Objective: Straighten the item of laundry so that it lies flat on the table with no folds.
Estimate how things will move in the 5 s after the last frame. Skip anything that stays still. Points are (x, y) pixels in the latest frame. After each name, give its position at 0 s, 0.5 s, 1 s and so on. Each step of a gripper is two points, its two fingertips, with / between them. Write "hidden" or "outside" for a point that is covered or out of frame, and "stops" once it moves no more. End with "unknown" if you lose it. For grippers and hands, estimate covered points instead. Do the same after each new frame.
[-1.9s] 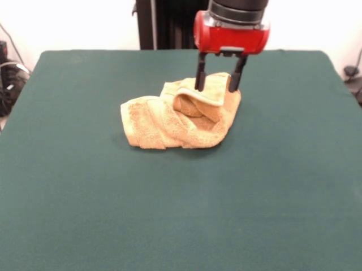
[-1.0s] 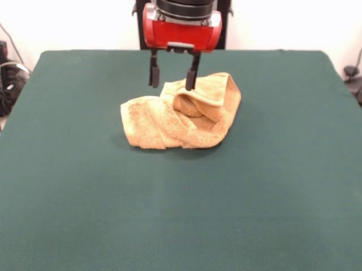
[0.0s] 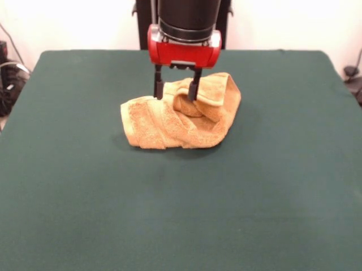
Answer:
gripper: (190, 98)/(165, 96) (190, 100)/(166, 99) (191, 104)/(167, 103) (194, 112)/(172, 111) (195, 115)/(174, 115) (202, 112)/(180, 112) (225, 93)/(202, 93) (231, 88)/(205, 88) (220, 87)/(194, 86) (182, 96)/(155, 93) (179, 99)/(153, 96)

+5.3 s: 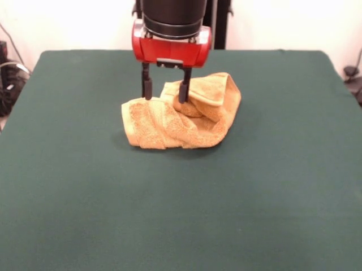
gripper: (180, 99)/(154, 97) (184, 99)/(157, 97) (185, 98)/(159, 96) (186, 95)/(159, 93) (185, 81)/(156, 78) (183, 66)/(151, 63) (182, 65)/(150, 62) (182, 66)/(150, 63) (175, 77)/(145, 74) (176, 97)/(149, 94) (179, 103)/(153, 100)

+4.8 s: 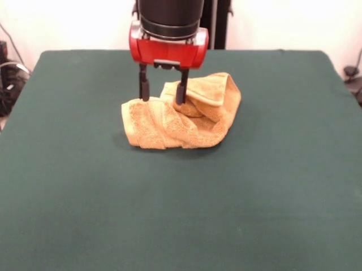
gripper: (178, 101)/(152, 98) (180, 109)/(155, 106) (182, 118)/(158, 116) (184, 122)/(161, 120) (184, 123)/(162, 121) (183, 119)/(161, 118) (177, 106)/(155, 105) (180, 102)/(159, 100) (180, 96)/(158, 95) (180, 95)/(159, 94) (183, 110)/(163, 109)

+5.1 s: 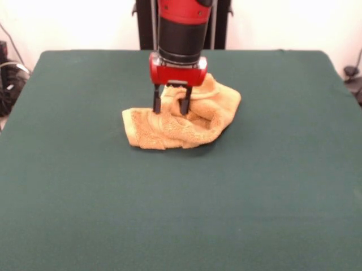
orange towel: (184, 115) (185, 115) (186, 115) (185, 116) (183, 121) (182, 127) (180, 134) (180, 146) (180, 155) (179, 161) (179, 169)
gripper: (183, 113)/(163, 112) (185, 121)/(165, 120) (185, 121)/(165, 120) (186, 120)/(166, 120) (184, 135)/(164, 135) (185, 142)/(164, 142) (183, 150)/(162, 150) (183, 164)/(161, 164) (183, 172)/(160, 172) (183, 177)/(160, 178) (183, 183)/(160, 184)

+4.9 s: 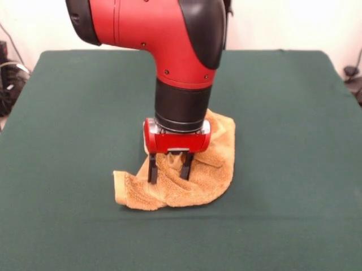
orange towel: (179, 164) (179, 182) (178, 192) stops
gripper: (183, 182)/(160, 182) (185, 200)/(160, 201) (185, 212)/(159, 212) (185, 212)/(159, 212) (195, 191)/(168, 191) (211, 165)/(180, 165) (216, 160)/(184, 160) (207, 163)/(175, 162) (191, 163)/(159, 162) (193, 167)/(163, 166) (193, 168)/(164, 167)

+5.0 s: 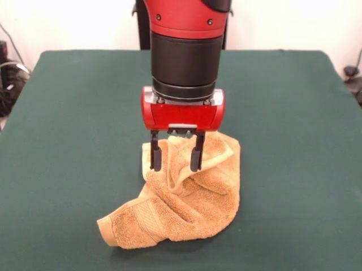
gripper: (194, 168)/(164, 167) (189, 166)/(161, 166) (169, 165)/(141, 164) (163, 165)/(135, 164) (163, 165)/(135, 164) (164, 164)/(136, 163) (162, 161)/(134, 160) (162, 161)/(134, 159) (161, 161)/(134, 159) (165, 163)/(138, 162) (170, 175)/(145, 174)

